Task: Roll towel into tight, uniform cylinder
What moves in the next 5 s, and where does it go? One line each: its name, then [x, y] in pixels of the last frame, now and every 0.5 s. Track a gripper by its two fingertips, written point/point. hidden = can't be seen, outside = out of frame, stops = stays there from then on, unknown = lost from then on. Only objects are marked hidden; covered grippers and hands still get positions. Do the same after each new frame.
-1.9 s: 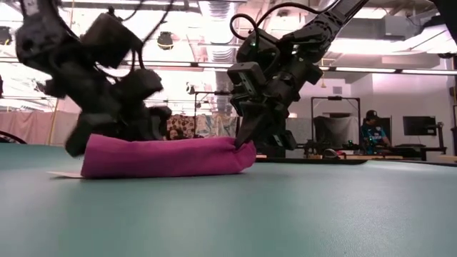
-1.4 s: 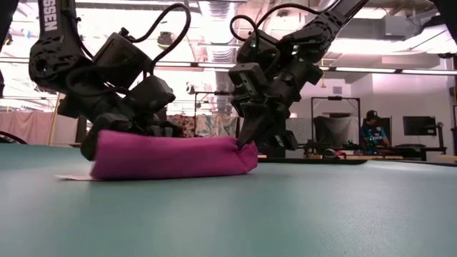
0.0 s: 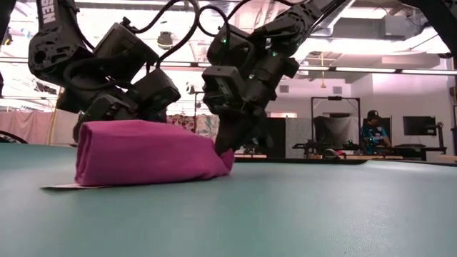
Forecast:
magenta towel: [151, 154] [150, 156] [148, 157] [149, 157] [151, 154] [151, 151] [152, 152] [156, 158] [160, 163] [164, 163] [164, 163]
robot's left gripper: [168, 198]/[168, 198] [167, 159]/[167, 159] [187, 143]/[187, 143] [200, 172]/[200, 172] [207, 181]/[207, 181] [186, 151]/[186, 151] [137, 64]/[137, 64] [124, 146]/[124, 146] [120, 149]/[120, 149] [117, 153]/[117, 153] [117, 153]/[117, 153]
robot's right gripper: [209, 158]/[209, 159] [219, 168]/[220, 168] [222, 169]/[223, 169] [229, 149]/[230, 150] [229, 165]/[230, 166] [231, 172]/[232, 172] [231, 172]/[232, 172] [235, 174]/[236, 174] [235, 172]/[240, 174] [235, 157]/[243, 159] [204, 99]/[210, 105]

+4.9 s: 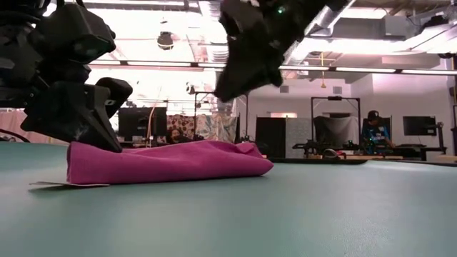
magenta towel: [164, 163] [164, 163] [166, 164] [167, 164] [169, 167] [179, 162] [181, 162] [184, 165] [191, 167] [199, 164] [205, 163]
robot's left gripper: [117, 153]/[117, 153] [116, 153]/[116, 153] [114, 156]/[114, 156] [114, 114]/[114, 114] [137, 145]/[137, 145] [110, 156]/[110, 156] [117, 89]/[117, 89] [136, 118]/[136, 118] [112, 186]/[112, 186] [112, 202]/[112, 202] [128, 191]/[128, 191]
robot's right gripper: [215, 99]/[222, 104] [206, 115]/[209, 120] [194, 155]/[197, 159] [207, 177]/[210, 178] [209, 177]/[210, 178] [219, 184]/[220, 185] [221, 182]/[223, 183] [222, 181]/[223, 182] [224, 168]/[225, 168] [227, 114]/[229, 115] [214, 105]/[215, 106]

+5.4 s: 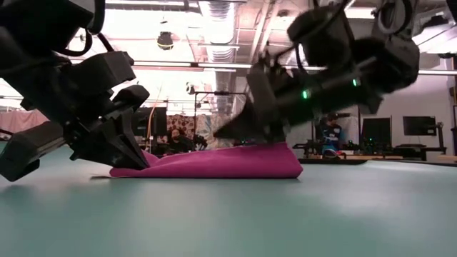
robot's left gripper: [129, 190]/[129, 190] [144, 153]/[144, 153] [148, 112]/[148, 112] [157, 152]/[157, 152] [146, 180]/[146, 180] [150, 149]/[150, 149] [144, 83]/[144, 83] [151, 129]/[151, 129] [155, 93]/[155, 93] [123, 2]/[123, 2] [99, 10]/[99, 10]
robot's right gripper: [211, 131]/[212, 131] [214, 175]/[215, 176] [215, 178]/[216, 178] [215, 178]/[215, 178] [216, 180]/[216, 181] [207, 142]/[208, 143] [220, 106]/[221, 107] [250, 177]/[251, 177] [240, 138]/[240, 139] [267, 21]/[267, 23] outside

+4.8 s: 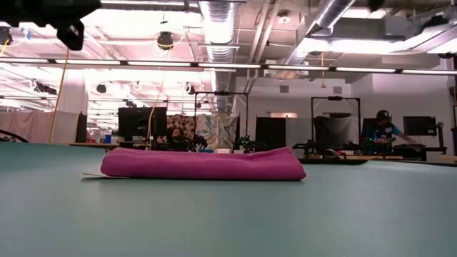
robot's left gripper: [101, 2]/[101, 2] [102, 22]/[102, 22] [89, 4]/[89, 4] outside [106, 46]/[106, 46] [99, 55]/[99, 55] [86, 53]/[86, 53] [101, 64]/[101, 64] [109, 70]/[109, 70] stops
robot's right gripper: outside [380, 19]/[380, 20] outside outside [372, 28]/[372, 29] [379, 56]/[377, 57] [376, 55]/[375, 56] [358, 71]/[357, 72] stops

